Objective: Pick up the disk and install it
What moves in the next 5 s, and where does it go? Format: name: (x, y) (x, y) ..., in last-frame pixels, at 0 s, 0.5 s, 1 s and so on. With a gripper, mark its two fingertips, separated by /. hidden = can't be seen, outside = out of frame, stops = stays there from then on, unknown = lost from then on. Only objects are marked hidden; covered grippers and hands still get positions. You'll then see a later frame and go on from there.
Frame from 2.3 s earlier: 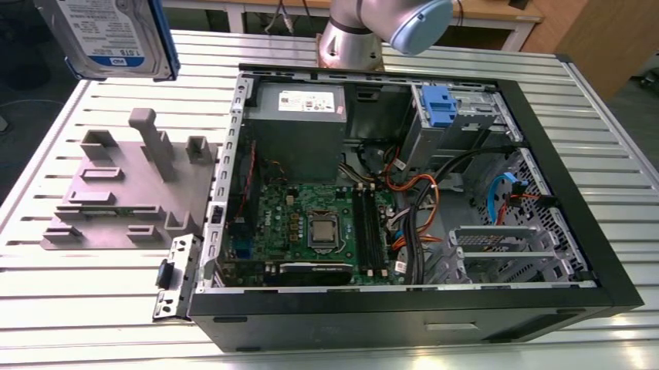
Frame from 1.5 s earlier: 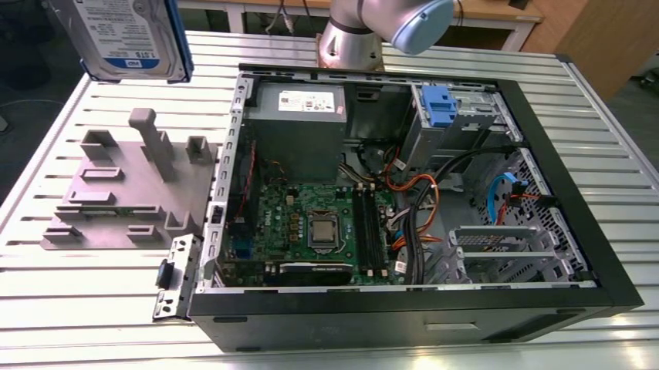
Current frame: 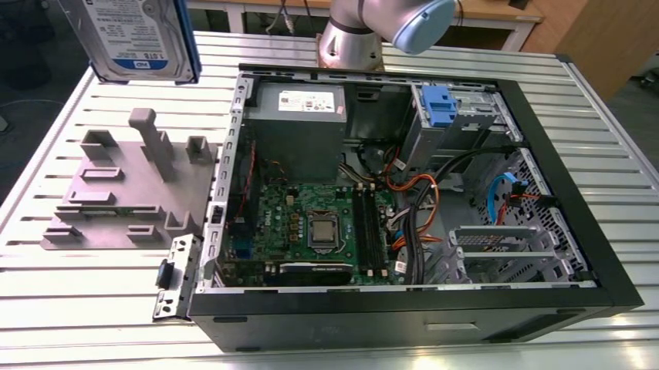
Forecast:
hard disk in blue caddy: (131, 22) (134, 22) (137, 22) (139, 22) (140, 22) (141, 22) (143, 23) (145, 23) (146, 23) (148, 24) (152, 24)

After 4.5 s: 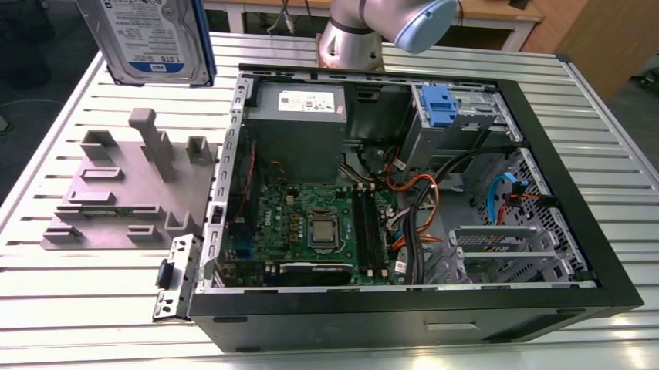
hard disk in blue caddy: (148, 24) (152, 24) (154, 24) (157, 24) (158, 24) (160, 24) (160, 24) (160, 25) (160, 29) (165, 33) (184, 35)

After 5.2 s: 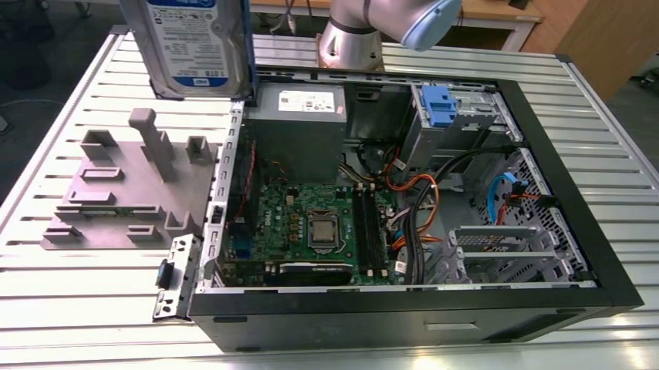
hard disk in blue caddy: (192, 36) (206, 38) (211, 41) (220, 44) (231, 46) (242, 47) (248, 49) (270, 52) (287, 54) (303, 55) (319, 57)
gripper: outside outside outside/(162, 4) outside/(170, 7) outside/(188, 9) outside/(198, 11) outside/(204, 15) (231, 2)/(227, 17) (246, 5)/(243, 20) (263, 8)/(261, 24) (282, 11)/(282, 27)

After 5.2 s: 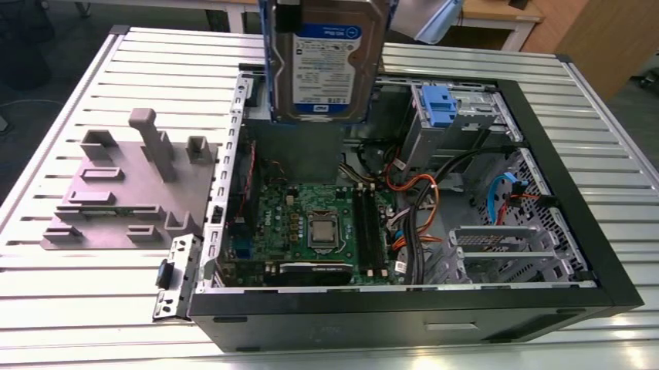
hard disk in blue caddy: (325, 58) (343, 59) (355, 60) (356, 60) (357, 60) (357, 61) stops
gripper: (290, 13)/(290, 28) (309, 16)/(310, 31) (318, 17)/(320, 33) (319, 17)/(320, 33) (320, 17)/(322, 33) (320, 18)/(322, 34) stops

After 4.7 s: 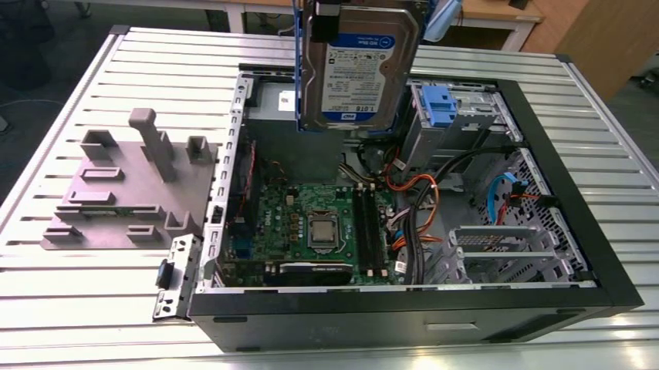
hard disk in blue caddy: (358, 64) (359, 67) (359, 69) (359, 72) (360, 72) (360, 73) (361, 75) (361, 78) (362, 80) (362, 84) (363, 86)
gripper: (320, 21)/(322, 38) (320, 24)/(322, 40) (321, 27)/(322, 44) (321, 29)/(322, 46) (321, 30)/(322, 47) (321, 31)/(323, 49) (321, 33)/(323, 50) (321, 35)/(323, 53) (321, 38)/(323, 56) (321, 41)/(323, 59) (321, 43)/(323, 61)

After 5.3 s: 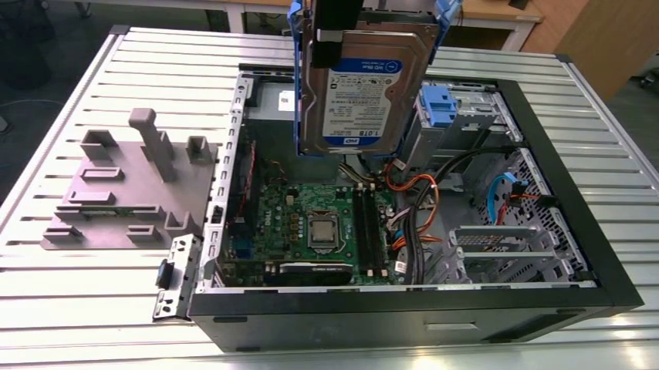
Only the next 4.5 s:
hard disk in blue caddy: (364, 87) (364, 90) (365, 92) (366, 94) (371, 97) (383, 100) (394, 104) (399, 108) (402, 119) (404, 125)
gripper: (321, 43)/(323, 62) (321, 44)/(323, 63) (321, 44)/(323, 63) (322, 50)/(324, 69) (322, 54)/(324, 75) (339, 58)/(342, 78) (357, 61)/(361, 81) (358, 67)/(362, 88) (359, 78)/(364, 100) (360, 82)/(364, 105)

